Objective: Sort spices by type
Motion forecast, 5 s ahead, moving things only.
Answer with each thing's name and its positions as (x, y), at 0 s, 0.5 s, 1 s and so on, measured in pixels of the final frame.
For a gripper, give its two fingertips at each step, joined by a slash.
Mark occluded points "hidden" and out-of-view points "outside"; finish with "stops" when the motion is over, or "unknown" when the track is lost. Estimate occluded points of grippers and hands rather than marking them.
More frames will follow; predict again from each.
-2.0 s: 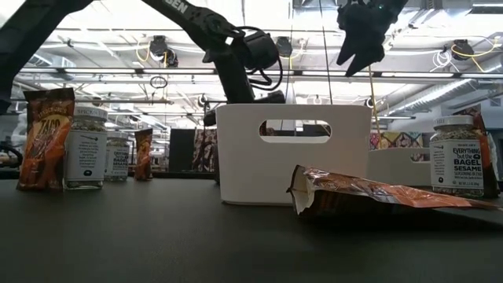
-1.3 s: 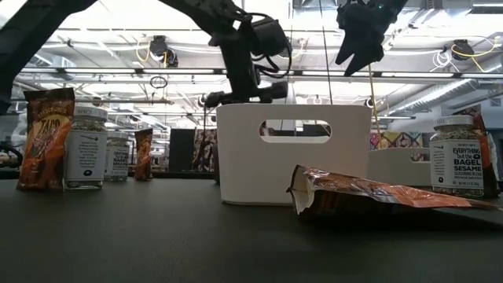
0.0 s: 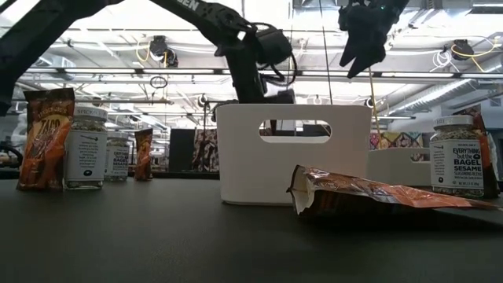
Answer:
left gripper: (251, 153)/(273, 149) (262, 148)/(281, 144) (273, 143)/(289, 140) (276, 125)/(288, 123) (278, 104)/(286, 102) (279, 83)/(284, 81) (235, 16)/(238, 13) (209, 21)/(212, 16) (212, 34)/(214, 27) (219, 34)/(217, 15) (216, 38)/(214, 19)
right gripper: (341, 66)/(349, 79) (341, 66)/(349, 79) (340, 66)/(350, 79) (340, 66)/(350, 79) (340, 66)/(350, 79) (340, 65)/(351, 79) (334, 47)/(342, 69) (361, 15)/(363, 53) (424, 22)/(407, 61) (501, 134)/(436, 148) (501, 167)/(419, 170)

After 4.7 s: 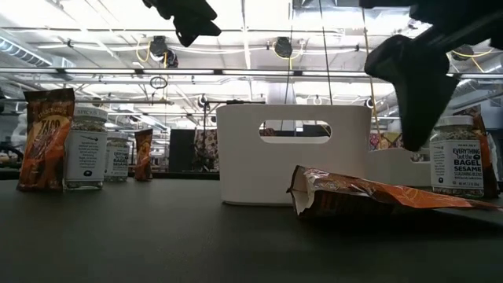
orange taco seasoning packet: (377, 196) (377, 196) (380, 195) (390, 176) (377, 75) (347, 2) (317, 1) (307, 1) hidden hidden (288, 1)
left gripper: (219, 35)/(217, 16) (214, 40)/(212, 21) (212, 42)/(209, 24) (213, 42)/(209, 24) (236, 20)/(231, 11) (271, 1)/(265, 0) (298, 0)/(292, 0) (303, 0)/(299, 0) stops
right gripper: (501, 141)/(411, 152) (501, 183)/(424, 183) (499, 211)/(445, 201) (474, 167)/(457, 158) outside outside outside outside outside outside outside

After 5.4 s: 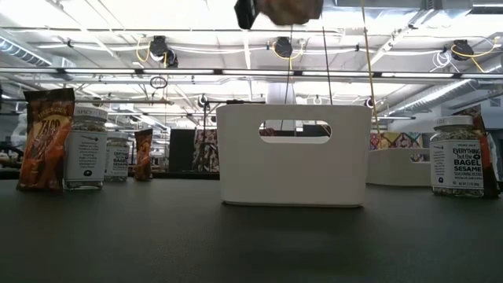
white plastic bin: (293, 155) (293, 155) (293, 155) (274, 143) (288, 146) (299, 149) (295, 149) (291, 149) (288, 149) stops
orange taco seasoning packet: (291, 2) (310, 41) (319, 96) (316, 98) (309, 115) (300, 129) (290, 127) (279, 125) (284, 106) (292, 83) (297, 66)
left gripper: (303, 0)/(299, 0) (324, 2)/(321, 0) (333, 57)/(331, 54) (344, 52)/(341, 49) (328, 83)/(326, 80) (313, 108)/(311, 104) (307, 99)/(305, 96) (301, 90)/(298, 87) (304, 66)/(301, 63) (309, 39)/(307, 35) (315, 18)/(313, 14)

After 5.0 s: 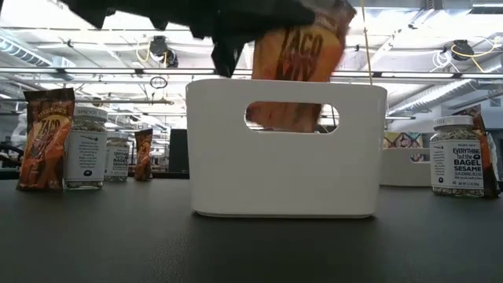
orange taco seasoning packet: (297, 66) (313, 88) (316, 107) (308, 115) stops
left gripper: (315, 18)/(313, 14) (331, 38)/(329, 34) (332, 57)/(330, 52) (338, 33)/(318, 44) (271, 0)/(255, 0) (126, 0)/(114, 0) outside outside outside outside outside

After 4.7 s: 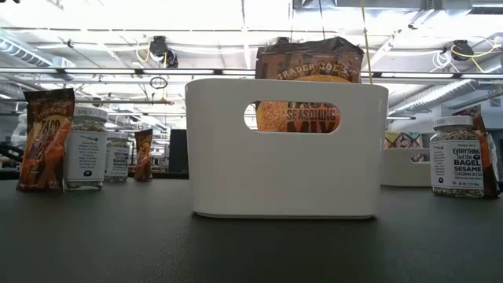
orange taco seasoning packet: hidden hidden (204, 3) (261, 43) (270, 103) (275, 115) (288, 119) stops
left gripper: outside outside outside outside (253, 63)/(257, 61) (255, 74)/(260, 71) (261, 80)/(269, 77) (275, 32)/(271, 30) (211, 33)/(209, 26) (127, 46)/(130, 34) (142, 89)/(148, 84)

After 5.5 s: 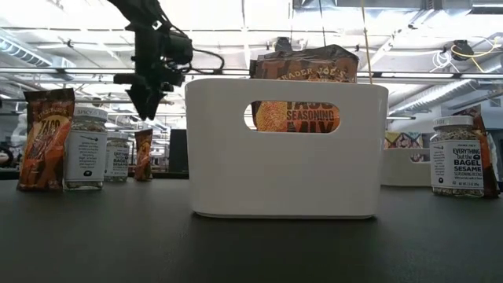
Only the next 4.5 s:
orange taco seasoning packet: (143, 155) (143, 155) (142, 155) (157, 122) (193, 65) (238, 14) (259, 55) (266, 73) (266, 80) (270, 93)
left gripper: (143, 121)/(152, 120) (146, 138)/(151, 137) (147, 139)/(149, 138) (158, 105)/(161, 105) outside outside (257, 39)/(260, 35) (257, 40)/(260, 37) (256, 46)/(259, 43) (254, 56)/(258, 54)

